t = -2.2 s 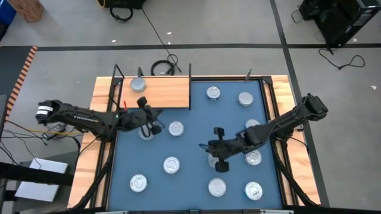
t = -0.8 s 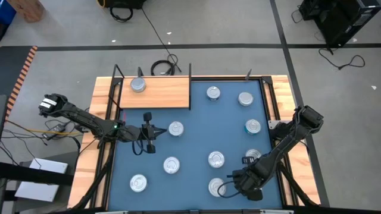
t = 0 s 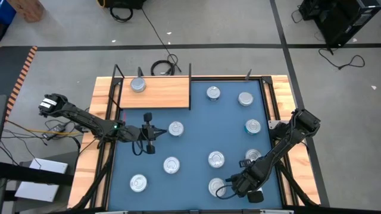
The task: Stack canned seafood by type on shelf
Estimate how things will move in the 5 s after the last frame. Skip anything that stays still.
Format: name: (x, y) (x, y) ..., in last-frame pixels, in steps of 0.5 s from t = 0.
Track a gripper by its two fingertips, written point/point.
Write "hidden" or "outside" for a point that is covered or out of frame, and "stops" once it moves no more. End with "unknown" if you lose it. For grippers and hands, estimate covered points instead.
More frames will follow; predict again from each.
teal-labelled seafood can: (254, 191) hidden hidden hidden hidden (236, 156) (236, 156) hidden (224, 144) (213, 142) (204, 140)
robot's left gripper: (167, 131)/(167, 131) (167, 132)/(167, 132) (167, 132)/(167, 133) (167, 135)/(167, 135) (167, 135)/(167, 135) (167, 136)/(167, 136) (167, 136)/(167, 136) (168, 137)/(168, 137) (168, 139)/(168, 139) (173, 140)/(173, 140) (183, 141)/(183, 142)
robot's right gripper: (249, 187)/(248, 183) (245, 178)/(245, 178) (238, 174)/(238, 174) (235, 169)/(235, 169) (231, 144)/(231, 144) (229, 148)/(229, 148) (235, 153)/(235, 153) (221, 141)/(221, 141) (232, 144)/(232, 144) (222, 143)/(222, 143) (211, 139)/(211, 139)

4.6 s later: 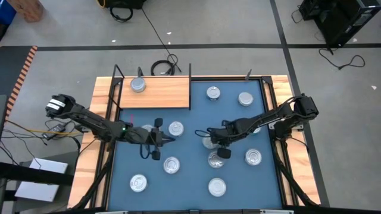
teal-labelled seafood can: (210, 141) (202, 140) (202, 140) (200, 139) (198, 138) (197, 135) (199, 136) (203, 136) (205, 136) (205, 136) (197, 133)
robot's left gripper: (176, 140)/(176, 140) (183, 141)/(183, 141) (185, 140)/(184, 144) (194, 142)/(192, 147) (194, 140)/(192, 144) (194, 142)/(194, 142) (198, 142)/(198, 142) (203, 139)/(203, 139) (205, 137)/(205, 137) (202, 136)/(202, 137) (186, 135)/(186, 135)
robot's right gripper: (219, 142)/(219, 142) (211, 139)/(211, 139) (213, 140)/(213, 139) (208, 141)/(208, 141) (207, 142)/(207, 142) (206, 145)/(206, 144) (208, 147)/(208, 141) (208, 147)/(209, 137) (207, 140)/(209, 131) (205, 139)/(206, 135) (200, 137)/(200, 133)

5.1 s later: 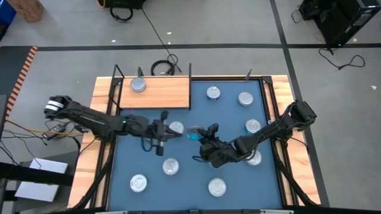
teal-labelled seafood can: (195, 133) (179, 121) (163, 114) (153, 106) (156, 102) (158, 100) (157, 100) (156, 99) (155, 100) (157, 100) (158, 97)
robot's left gripper: (181, 134)/(181, 134) (160, 129)/(160, 129) (147, 124)/(147, 124) (142, 121)/(142, 121) stops
robot's right gripper: (197, 136)/(197, 131) (181, 124)/(180, 119) (164, 117)/(163, 113) (153, 108)/(153, 104) (157, 103)/(157, 98) (159, 101)/(159, 97) (159, 105)/(160, 98) stops

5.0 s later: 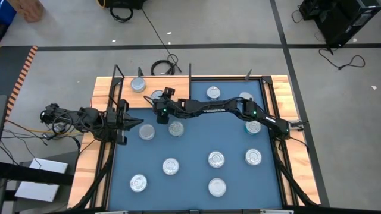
teal-labelled seafood can: (158, 97) (158, 97) (158, 97) (158, 97) (158, 96) (157, 94) (156, 92) (155, 88) (155, 86) stops
robot's left gripper: (143, 121)/(143, 121) (146, 119)/(146, 119) (148, 118)/(148, 118) (159, 117)/(159, 117) (166, 110)/(166, 110) (164, 104)/(164, 104) (161, 98)/(161, 98) (155, 98)/(155, 98) (156, 93)/(156, 93) (148, 88)/(148, 88) (143, 86)/(143, 86)
robot's right gripper: (156, 107)/(159, 97) (157, 115)/(157, 115) (163, 120)/(163, 120) (188, 120)/(188, 120) (193, 120)/(193, 120) stops

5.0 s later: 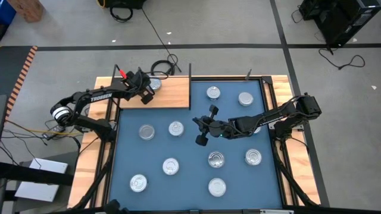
robot's left gripper: (143, 86)/(143, 86) (144, 86)/(144, 86) (149, 87)/(149, 87) (151, 84)/(151, 84) (154, 86)/(154, 86) (156, 85)/(156, 85) (166, 89)/(166, 89) (171, 108)/(171, 108) (173, 123)/(173, 123) (172, 128)/(172, 128) (172, 128)/(172, 128)
robot's right gripper: (193, 120)/(193, 120) (193, 120)/(193, 120) (193, 120)/(193, 120) (193, 120)/(193, 120) (193, 120)/(193, 120) (193, 120)/(193, 120) (192, 124)/(192, 124) (199, 137)/(199, 137) (210, 156)/(210, 156) (209, 123)/(209, 122) (212, 104)/(213, 101)

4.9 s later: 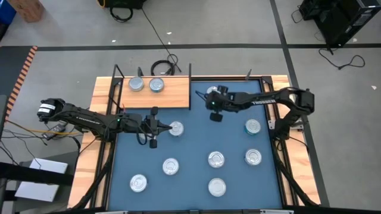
dark-sided silver pull-tab can: (213, 93) (213, 93) (213, 93) (211, 103) (207, 122) (201, 135) (199, 137) (198, 140) stops
robot's left gripper: (172, 128)/(172, 128) (172, 128)/(172, 128) (172, 129)/(172, 129) (172, 128)/(172, 129) (171, 136)/(171, 137) (175, 142)/(174, 145) (185, 141)/(184, 147) (194, 139)/(192, 147) (194, 138)/(192, 146) (192, 137)/(190, 144) (188, 139)/(188, 141)
robot's right gripper: (212, 104)/(213, 101) (213, 103)/(214, 97) (214, 101)/(214, 99) (213, 107)/(213, 107) (206, 129)/(206, 129) (200, 140)/(200, 140) (197, 143)/(197, 143) (195, 145)/(195, 144) stops

